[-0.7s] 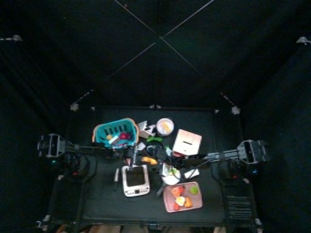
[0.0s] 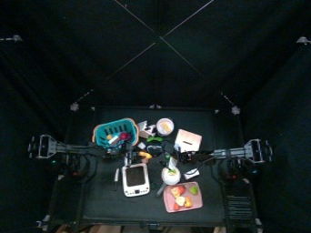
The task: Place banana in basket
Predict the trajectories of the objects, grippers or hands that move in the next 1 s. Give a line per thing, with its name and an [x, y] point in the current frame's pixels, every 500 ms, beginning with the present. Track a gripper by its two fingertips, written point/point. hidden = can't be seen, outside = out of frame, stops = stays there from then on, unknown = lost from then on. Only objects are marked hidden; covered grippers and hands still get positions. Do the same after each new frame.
yellow banana: [144, 155] [134, 146] [124, 135]
left gripper: [140, 157]/[141, 152] [130, 147]/[130, 142] [123, 137]/[122, 132]

